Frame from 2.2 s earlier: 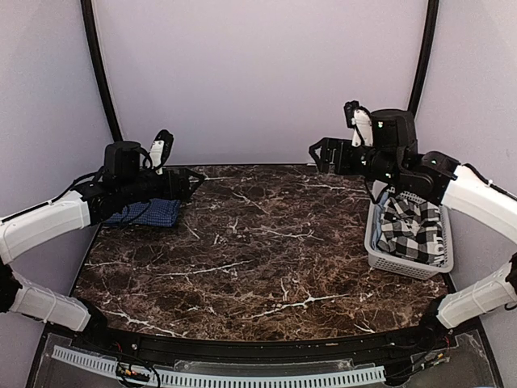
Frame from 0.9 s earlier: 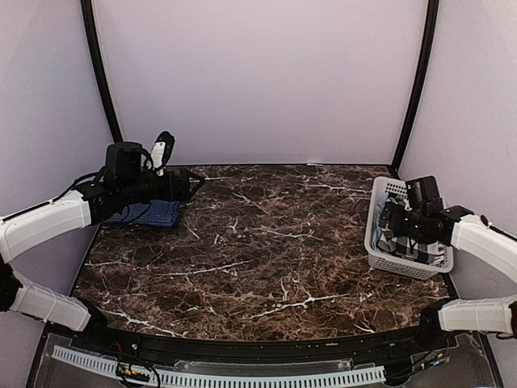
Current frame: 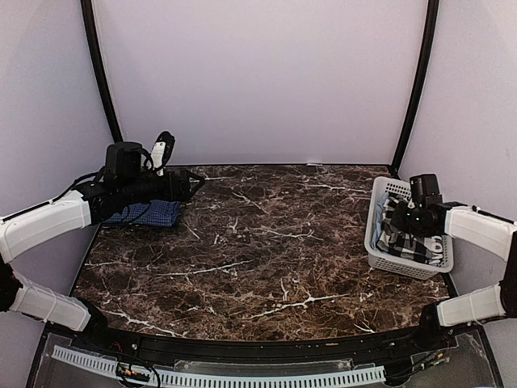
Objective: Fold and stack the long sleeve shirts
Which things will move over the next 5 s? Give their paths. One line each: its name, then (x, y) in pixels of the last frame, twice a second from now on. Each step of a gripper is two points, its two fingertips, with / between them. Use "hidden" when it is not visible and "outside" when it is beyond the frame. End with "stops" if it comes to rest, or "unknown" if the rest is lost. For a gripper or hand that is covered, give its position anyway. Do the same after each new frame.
black and white plaid shirt: (410, 230) (395, 206) (318, 174) (281, 188) (248, 178) (241, 163) (264, 215) (264, 241) stops
robot's left gripper: (181, 180)/(204, 181) (184, 173)/(206, 175) (207, 173)/(224, 176) (221, 170)/(232, 171) (201, 113)/(201, 113) (184, 63)/(184, 63) (208, 160)/(216, 156) (193, 190)/(208, 183) (213, 252)/(230, 248) (219, 257)/(234, 253) (228, 249)/(228, 249)
robot's right gripper: (398, 219)/(399, 220) (381, 164)/(382, 164) (304, 115)/(304, 115) (257, 115)/(258, 115) (284, 85)/(285, 85) (311, 49)/(311, 49) (284, 136)/(292, 136) (294, 179)/(313, 178) (301, 238)/(320, 234) (295, 243)/(315, 239) (309, 241)/(310, 241)

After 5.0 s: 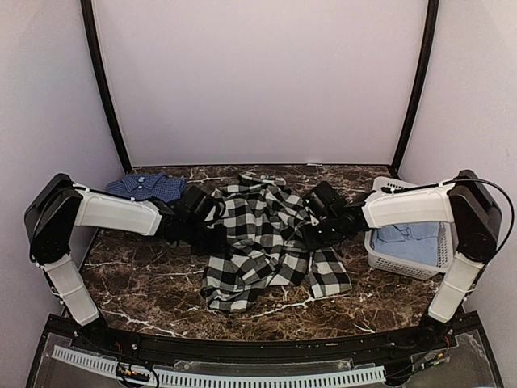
black and white plaid shirt: (264, 241) (264, 237) (263, 235) (263, 235) (263, 235) (261, 231) (258, 226) (252, 227) stops
robot's left gripper: (228, 249)/(229, 249) (192, 203)/(192, 203) (211, 236)/(216, 234) (223, 256)/(232, 252) (230, 253)/(232, 252) (188, 205)/(188, 205) (151, 165)/(151, 165) (129, 158)/(129, 158) (134, 163)/(148, 154) (158, 197)/(175, 189) (176, 269)/(190, 263)
robot's right gripper: (307, 242)/(311, 241) (324, 214)/(324, 214) (324, 209)/(325, 209) (325, 212)/(325, 212) (324, 210)/(325, 210) (335, 203)/(336, 203) (343, 185)/(343, 185) (344, 188)/(344, 188) (323, 192)/(339, 191) (311, 208)/(328, 206) (306, 248)/(323, 244)

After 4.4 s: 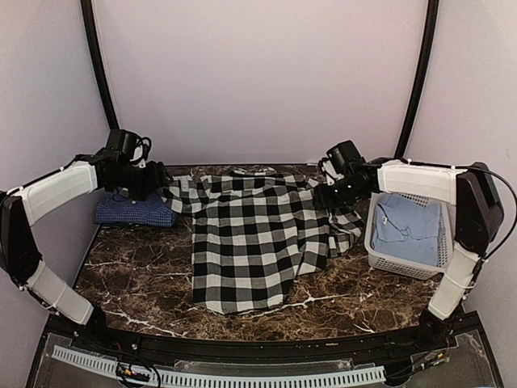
robot's left gripper: (154, 189)/(172, 180) (173, 261)/(187, 255) (186, 294)/(201, 291) (192, 291)/(202, 288) (193, 286)/(194, 286) (178, 277)/(178, 276) (164, 263)/(165, 263) (168, 266)/(168, 266) (177, 263)/(177, 263) (180, 259)/(180, 259) (183, 260)/(183, 260)
robot's right gripper: (313, 204)/(330, 201) (305, 244)/(322, 240) (316, 266)/(332, 263) (314, 271)/(330, 271) (316, 267)/(321, 268) (319, 263)/(319, 263) (325, 259)/(327, 258) (319, 263)/(333, 259) (319, 298)/(333, 294) (308, 280)/(320, 278) (304, 262)/(305, 262)

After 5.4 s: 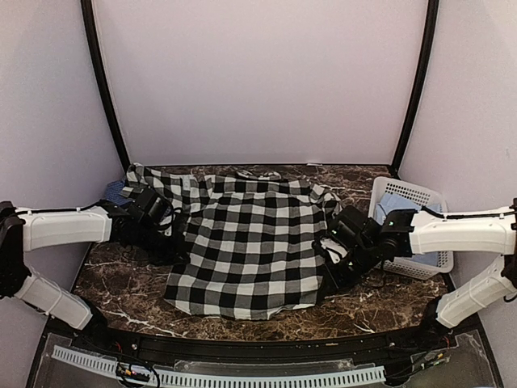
black and white plaid shirt: (249, 237) (250, 238) (250, 238) (250, 238) (250, 234) (250, 218) (250, 218) (250, 218) (250, 218) (250, 219) (251, 225)
robot's left gripper: (189, 260)/(189, 260) (191, 263)/(192, 263) (181, 267)/(187, 265) (164, 291)/(176, 285) (180, 282)/(181, 282) (187, 227)/(187, 227) (191, 232)/(191, 231) (192, 231)/(192, 231) (193, 231)/(193, 231) (192, 233)/(192, 233) (170, 264)/(170, 264)
robot's right gripper: (321, 292)/(321, 292) (320, 297)/(335, 293) (313, 302)/(330, 295) (309, 294)/(319, 289) (305, 276)/(305, 276) (308, 242)/(308, 242) (297, 234)/(310, 235) (289, 248)/(307, 242) (298, 241)/(314, 240) (297, 238)/(297, 238) (326, 266)/(326, 266)

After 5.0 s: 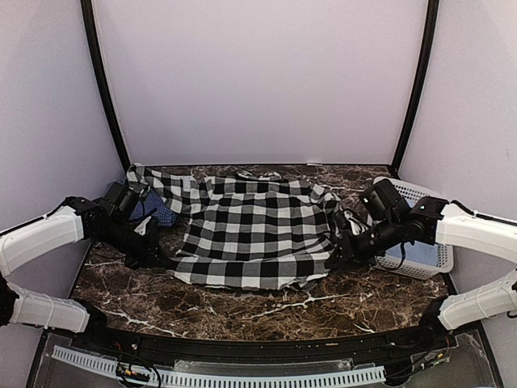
black and white plaid shirt: (251, 226) (251, 240) (251, 240) (249, 243) (244, 255) stops
robot's left gripper: (170, 264)/(170, 264) (161, 270)/(172, 264) (198, 260)/(208, 255) (208, 260)/(217, 256) (189, 281)/(196, 279) (186, 276)/(193, 273) (193, 256)/(201, 254) (198, 254)/(205, 252) (200, 256)/(207, 254) (194, 274)/(201, 272) (194, 273)/(201, 271)
robot's right gripper: (326, 266)/(326, 266) (316, 280)/(330, 279) (320, 300)/(339, 297) (315, 308)/(315, 308) (309, 317)/(321, 316) (280, 208)/(293, 209) (264, 184)/(277, 187) (265, 183)/(276, 186) (269, 188)/(272, 189) (277, 179)/(277, 179) (282, 169)/(282, 169)

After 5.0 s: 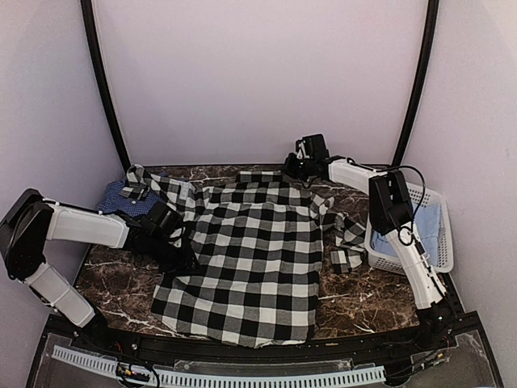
white plastic laundry basket: (409, 230) (409, 230) (409, 230) (409, 230) (409, 230) (409, 230) (409, 230) (411, 230) (414, 230) (418, 230) (421, 230)
light blue shirt: (407, 229) (407, 229) (407, 229) (407, 229) (407, 229) (407, 229) (407, 229) (409, 229) (412, 230) (415, 231) (418, 231)
robot's left gripper: (194, 273)/(201, 271) (194, 273)/(201, 271) (194, 273)/(201, 271) (194, 272)/(201, 271) (194, 272)/(201, 270) (196, 265)/(204, 263) (201, 240)/(211, 237) (202, 240)/(212, 237) (203, 243)/(213, 240) stops
robot's right gripper: (282, 169)/(282, 169) (284, 165)/(292, 170) (252, 175)/(256, 176) (263, 185)/(265, 187) (269, 174)/(272, 179) (275, 146)/(283, 152) (298, 188)/(309, 193) (336, 216)/(350, 222) (357, 227)/(374, 234) (349, 247)/(368, 251) (356, 259)/(370, 262)

